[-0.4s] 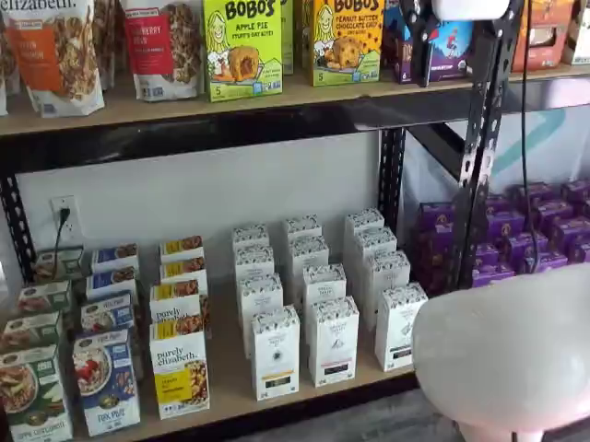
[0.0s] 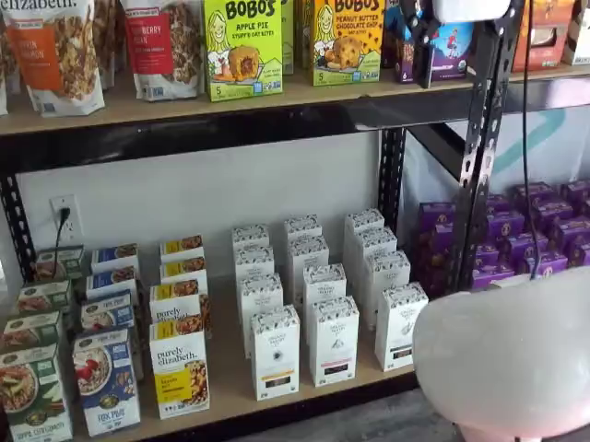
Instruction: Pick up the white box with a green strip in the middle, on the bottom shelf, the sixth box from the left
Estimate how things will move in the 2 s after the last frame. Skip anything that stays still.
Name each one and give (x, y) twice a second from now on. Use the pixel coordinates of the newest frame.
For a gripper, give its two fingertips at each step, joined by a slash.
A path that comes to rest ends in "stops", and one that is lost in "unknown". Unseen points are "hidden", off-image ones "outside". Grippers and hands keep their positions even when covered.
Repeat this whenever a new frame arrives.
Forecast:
robot gripper: (425, 89)/(486, 87) (427, 122)/(485, 121) (411, 177)/(465, 175) (401, 222)/(451, 218) (394, 262)/(439, 257)

